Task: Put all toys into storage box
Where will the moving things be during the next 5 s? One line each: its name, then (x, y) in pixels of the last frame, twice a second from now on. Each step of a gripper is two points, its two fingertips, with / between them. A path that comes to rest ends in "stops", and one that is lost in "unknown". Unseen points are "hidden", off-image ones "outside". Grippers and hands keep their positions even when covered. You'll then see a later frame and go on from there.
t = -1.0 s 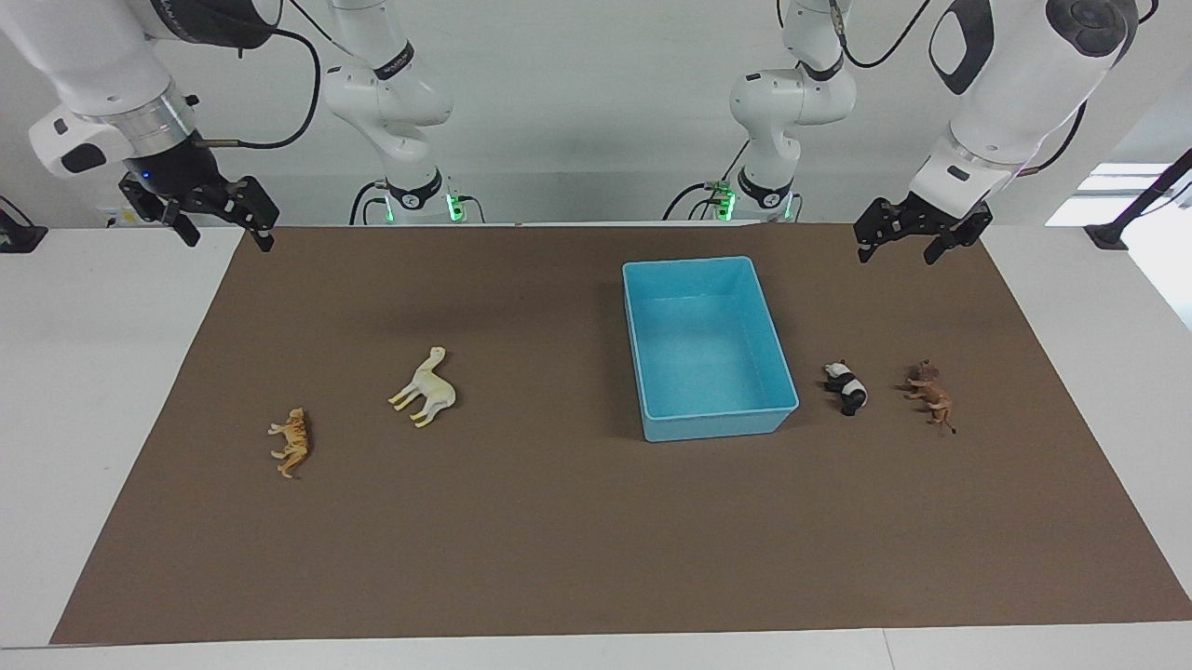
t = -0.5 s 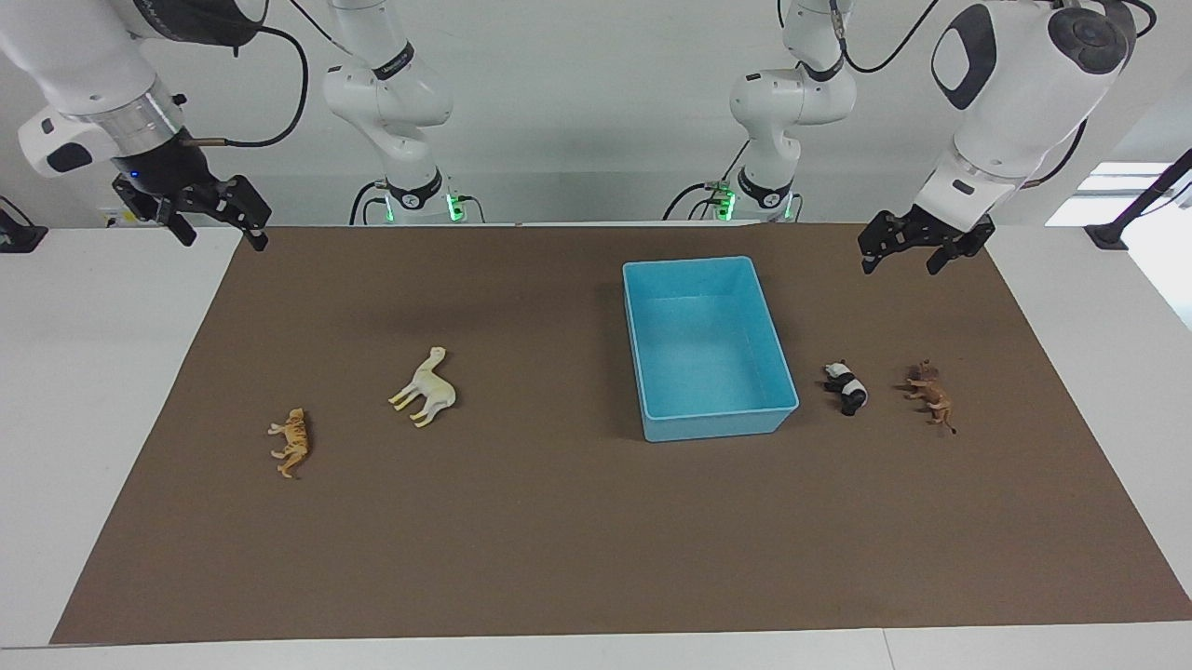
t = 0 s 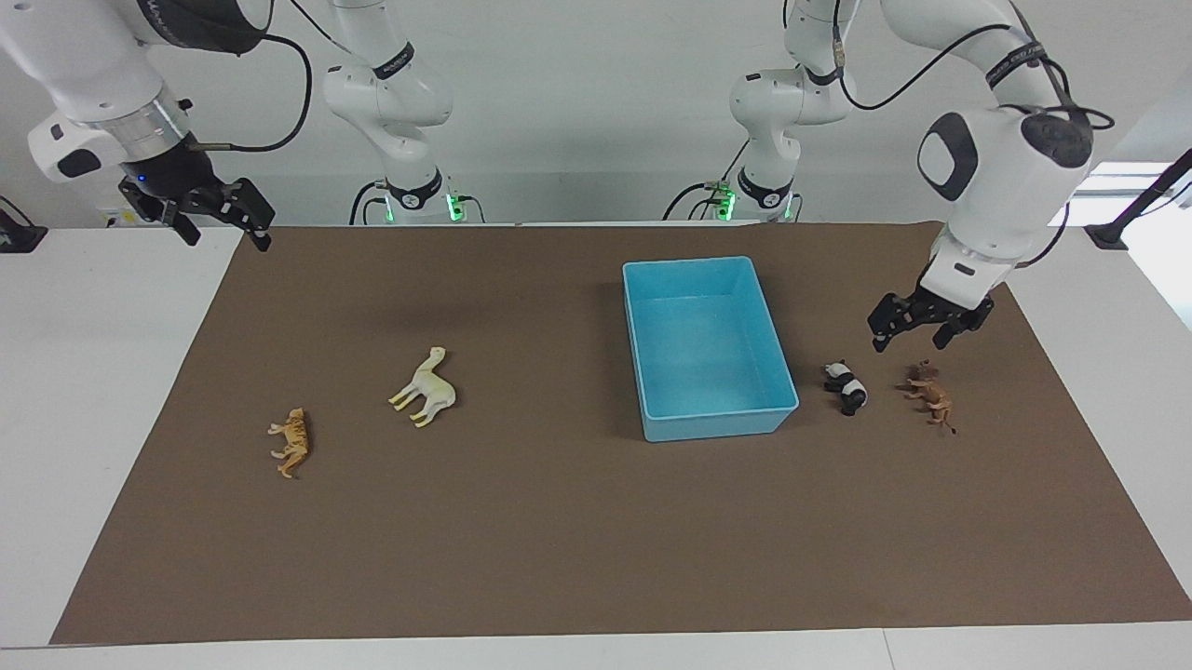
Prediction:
orange toy tiger: (292, 441) (292, 441) (292, 441) (292, 441) (292, 441) (292, 443) (308, 424) (507, 334) (647, 294) (679, 315) (707, 338)
toy panda: (846, 387) (846, 387) (845, 387) (851, 380) (873, 360) (796, 346) (747, 369) stops
robot's left gripper: (877, 359)/(931, 355) (853, 392)/(899, 383) (842, 412)/(882, 398) (849, 413)/(870, 405) (873, 395)/(896, 387) (787, 375)/(809, 363) (757, 366)/(798, 345) (909, 366)/(963, 358) (940, 392)/(990, 382) (920, 392)/(964, 382) (923, 398)/(950, 391)
robot's right gripper: (197, 242)/(263, 248) (214, 315)/(278, 310) (235, 412)/(296, 398) (250, 446)/(309, 430) (271, 455)/(313, 443) (287, 451)/(309, 445) (302, 426)/(325, 420) (500, 333)/(524, 331) (650, 300)/(670, 298) (687, 311)/(718, 308) (622, 330)/(679, 334)

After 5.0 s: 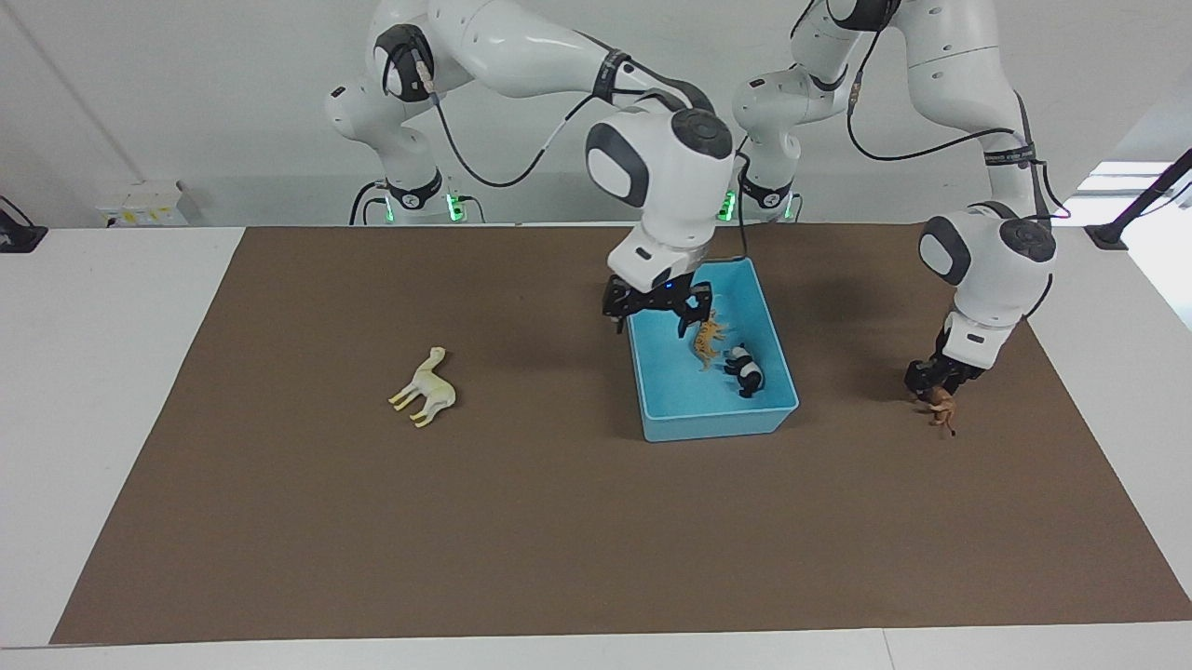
cream toy llama: (428, 389) (428, 389) (428, 389) (428, 389) (432, 390) (468, 378) (608, 336) (673, 328) stops
brown toy lion: (935, 395) (939, 393) (829, 362) (715, 368) (682, 365) stops
robot's left gripper: (923, 398)/(950, 391) (934, 393)/(952, 389) (839, 361)/(857, 352) (741, 349)/(775, 330) (840, 304)/(890, 285) (870, 258)/(930, 252) (864, 253)/(923, 248) (865, 250)/(924, 247) (867, 253)/(926, 250) (869, 254)/(931, 254) (884, 266)/(948, 266)
robot's right gripper: (620, 331)/(677, 335) (432, 396)/(494, 387) (420, 404)/(471, 386) (403, 407)/(453, 387) (422, 404)/(449, 393) (453, 390)/(478, 380) (607, 320)/(636, 313) (677, 332)/(712, 326) (609, 344)/(668, 343) (358, 397)/(431, 393) (210, 302)/(282, 301)

